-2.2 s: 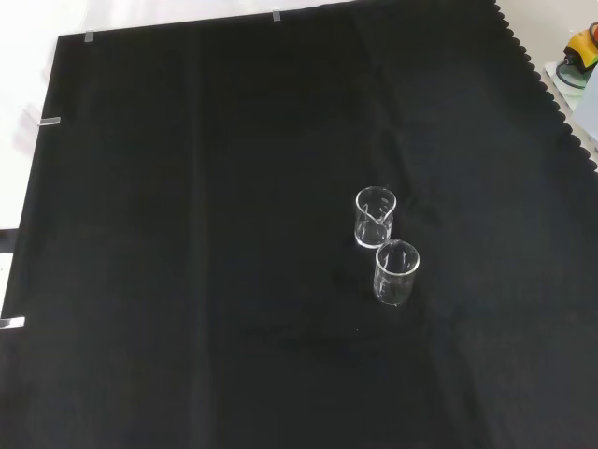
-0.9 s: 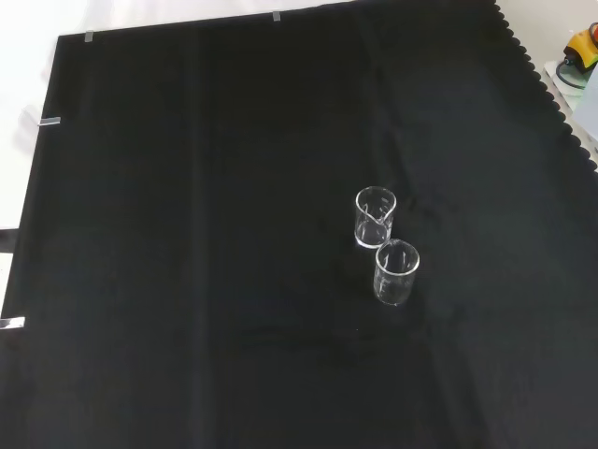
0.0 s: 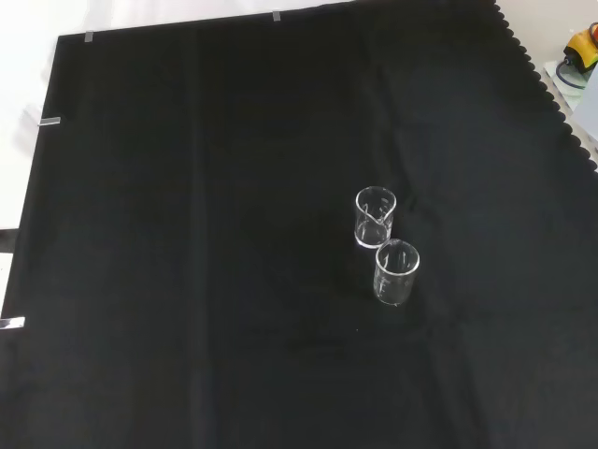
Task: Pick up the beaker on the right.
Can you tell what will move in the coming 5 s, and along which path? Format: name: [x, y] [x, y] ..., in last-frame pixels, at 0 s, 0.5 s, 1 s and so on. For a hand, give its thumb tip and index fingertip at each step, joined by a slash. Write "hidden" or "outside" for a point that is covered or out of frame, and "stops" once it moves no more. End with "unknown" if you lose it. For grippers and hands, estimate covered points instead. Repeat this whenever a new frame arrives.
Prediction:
white and black robot hand: outside outside outside [383, 73]/[325, 61] [387, 99]/[324, 86] [392, 125]/[323, 111] [392, 134]/[323, 121] [397, 143]/[326, 131] [399, 157]/[324, 149] [403, 169]/[324, 165] [405, 178]/[327, 176]

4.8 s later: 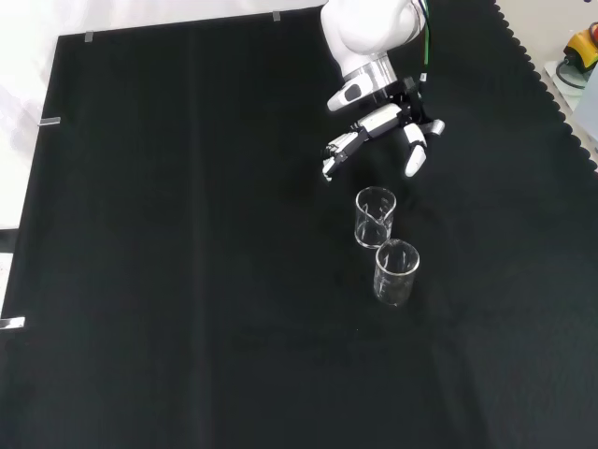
white and black robot hand: [408, 175]/[325, 174] [399, 182]/[329, 179] [396, 181]/[335, 180] [397, 183]/[327, 177] [399, 190]/[329, 187] [400, 198]/[331, 196] [402, 206]/[333, 208] [404, 214]/[335, 218] [404, 219]/[336, 224] [404, 223]/[338, 228] [404, 228]/[343, 233]

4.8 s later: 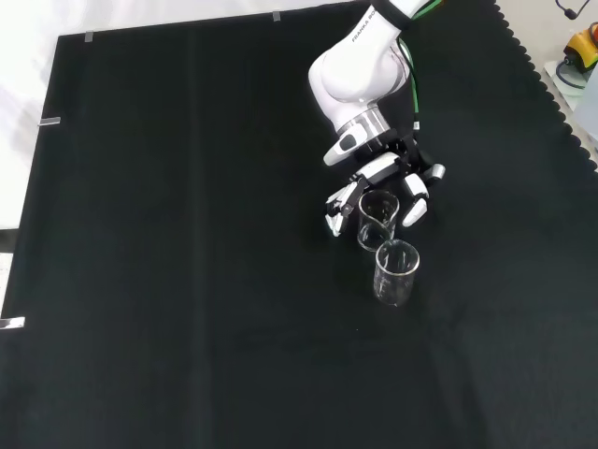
clear glass beaker: [377, 221] [378, 222] [384, 217] [386, 208] [387, 202] [389, 196] [390, 192] [390, 188] [391, 184] [393, 182] [394, 177]
white and black robot hand: [405, 225]/[339, 231] [403, 231]/[349, 235] [403, 230]/[365, 227] [401, 226]/[370, 218] [401, 223]/[370, 210] [402, 219]/[371, 203] [403, 218]/[371, 199] [403, 214]/[371, 195] [404, 211]/[373, 192] [406, 208]/[374, 189] [406, 204]/[375, 184]

